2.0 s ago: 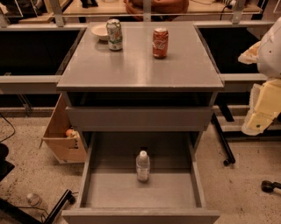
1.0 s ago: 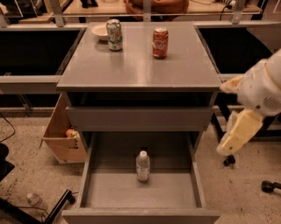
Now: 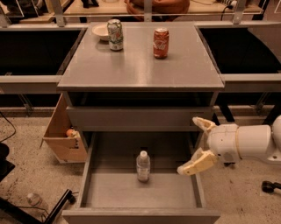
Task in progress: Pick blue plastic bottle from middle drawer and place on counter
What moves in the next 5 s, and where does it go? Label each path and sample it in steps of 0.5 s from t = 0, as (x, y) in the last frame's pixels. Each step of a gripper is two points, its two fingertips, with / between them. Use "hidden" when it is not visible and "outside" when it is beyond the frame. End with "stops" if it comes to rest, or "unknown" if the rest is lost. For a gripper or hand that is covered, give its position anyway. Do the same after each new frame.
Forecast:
robot gripper: (178, 171)/(193, 119) (170, 171)/(186, 122) (152, 179)/(167, 135) (148, 177)/(163, 136) (144, 176)/(158, 138) (141, 175)/(153, 139) (138, 178)/(148, 141) (133, 177)/(140, 152) (132, 174)/(137, 157) (132, 171)/(138, 157) (133, 169)/(139, 154)

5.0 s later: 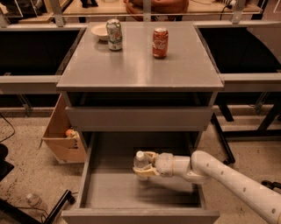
clear plastic bottle: (141, 166) (153, 149) (171, 119) (192, 81) (203, 41) (194, 31) (187, 39) (181, 46) (180, 49) stops
robot gripper: (133, 169)/(139, 154) (144, 152)/(151, 136) (161, 120)/(169, 105) (180, 80)/(189, 68) (191, 40)/(200, 28) (182, 26)/(192, 19) (176, 34)/(186, 26) (171, 42)/(180, 34) (169, 44)/(178, 36) (169, 45)/(178, 36) (168, 48)/(178, 39)

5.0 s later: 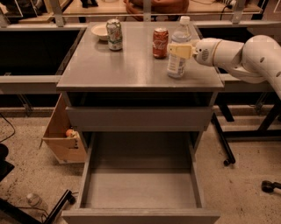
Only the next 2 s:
robot gripper: (168, 48)/(178, 39) (165, 51)/(179, 35) (173, 46)/(187, 30) (195, 36)/(209, 21) (234, 23)/(251, 8)

